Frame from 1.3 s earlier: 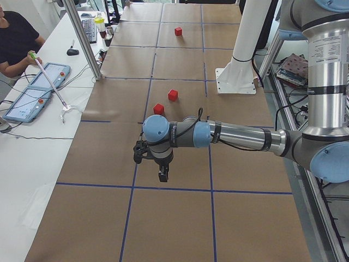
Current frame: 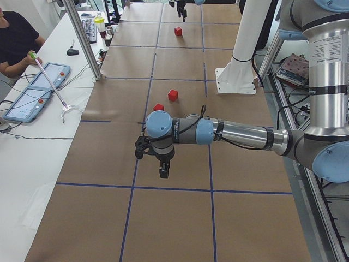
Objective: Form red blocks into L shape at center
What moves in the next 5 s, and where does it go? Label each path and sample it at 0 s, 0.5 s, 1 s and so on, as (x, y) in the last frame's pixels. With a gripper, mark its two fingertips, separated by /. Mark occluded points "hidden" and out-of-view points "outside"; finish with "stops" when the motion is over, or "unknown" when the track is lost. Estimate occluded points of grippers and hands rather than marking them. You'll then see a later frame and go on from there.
red cube: (178, 32) (178, 32) (178, 32) (178, 32) (178, 32) (177, 37) (178, 48) (181, 64) (181, 71) (181, 74) (182, 77)
robot's left gripper: (166, 175)/(169, 156) (166, 174)/(168, 155) (165, 173)/(168, 154) (165, 172)/(168, 153) (165, 171)/(168, 153) (164, 169)/(168, 150) (164, 167)/(167, 148) (162, 163)/(165, 145) (161, 158)/(165, 140) (161, 155)/(166, 138) (161, 154)/(166, 137)
robot's right gripper: (185, 24)/(181, 20) (183, 29)/(179, 25) (181, 32)/(177, 28) (182, 34)/(178, 30) (182, 34)/(178, 31) (179, 36)/(177, 33) (180, 51)/(179, 48) (182, 67)/(182, 63) (180, 76)/(181, 72) (182, 80)/(182, 75) (182, 80)/(183, 75)

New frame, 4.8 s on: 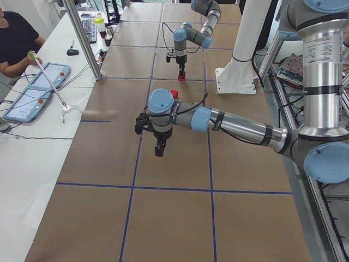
robot's left gripper: (161, 154)/(166, 137) (161, 154)/(166, 137) (161, 154)/(166, 137) (161, 154)/(166, 137) (159, 151)/(165, 134) (155, 133)/(163, 119) (162, 106)/(170, 94) (173, 94)/(180, 84) (175, 98)/(180, 88) (171, 99)/(177, 90) (170, 100)/(176, 91)
robot's right gripper: (182, 80)/(183, 75) (183, 80)/(183, 76) (183, 80)/(183, 76) (183, 81)/(183, 76) (182, 77)/(182, 70) (182, 63)/(182, 57) (186, 56)/(186, 51) stops

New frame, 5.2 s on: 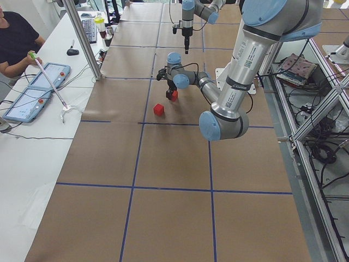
red cube: (173, 96) (173, 89) (173, 83) (172, 76) (175, 76) (177, 77) stops
robot's left gripper: (170, 99)/(175, 92) (169, 96)/(172, 91) (165, 85)/(167, 80) (171, 81)/(171, 76) (175, 80)/(175, 75) (175, 80)/(176, 76) (176, 81)/(176, 77) (176, 81)/(176, 76) (176, 81)/(177, 77) (176, 82)/(177, 75) (174, 81)/(175, 72)
robot's right gripper: (187, 55)/(187, 50) (187, 55)/(187, 50) (186, 49)/(186, 45) (184, 46)/(185, 42) stops

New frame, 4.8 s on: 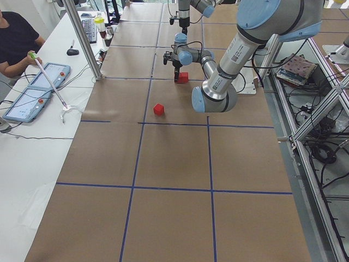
red cube: (159, 110) (159, 110) (159, 110) (159, 110) (159, 110) (159, 110) (159, 110) (159, 110) (158, 110) (161, 100) (164, 91)
robot's left gripper: (176, 82)/(176, 74) (170, 83)/(172, 74) (157, 94)/(163, 85) (150, 109)/(158, 101) (149, 115)/(157, 106) (152, 112)/(160, 103) (156, 112)/(163, 102) (155, 112)/(161, 104) (154, 113)/(158, 107) (154, 103)/(156, 98) (164, 96)/(161, 90)

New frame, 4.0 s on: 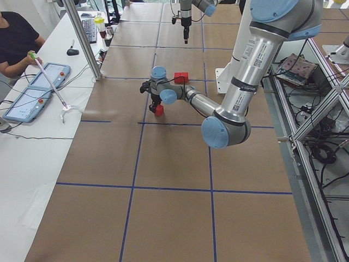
red cube: (158, 110) (161, 100) (164, 91) (169, 88) (175, 86) (178, 84) stops
robot's left gripper: (154, 113)/(158, 107) (154, 103)/(156, 98) (164, 96)/(161, 90) (176, 90)/(169, 87) (180, 88)/(173, 87) (183, 88)/(175, 87) (182, 87)/(174, 86) stops

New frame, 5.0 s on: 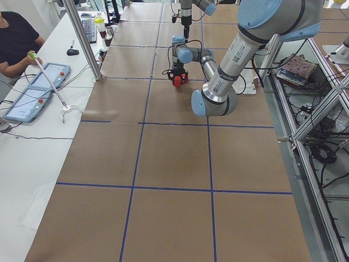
robot's left gripper: (181, 85)/(174, 85) (181, 85)/(174, 85) (181, 85)/(174, 85) (184, 84)/(172, 84) (185, 81)/(173, 80) (189, 78)/(177, 74) (185, 82)/(176, 73) (180, 98)/(176, 87) (173, 118)/(175, 105) (165, 151)/(169, 135) (171, 175)/(173, 156)
robot's right gripper: (187, 44)/(188, 39) (187, 44)/(188, 39) (187, 44)/(188, 39) (187, 44)/(188, 39) (187, 43)/(188, 39) (183, 38)/(185, 33) (178, 27)/(180, 23) (176, 17)/(177, 13) (176, 9)/(176, 5) (179, 6)/(180, 2) (181, 6)/(181, 2)

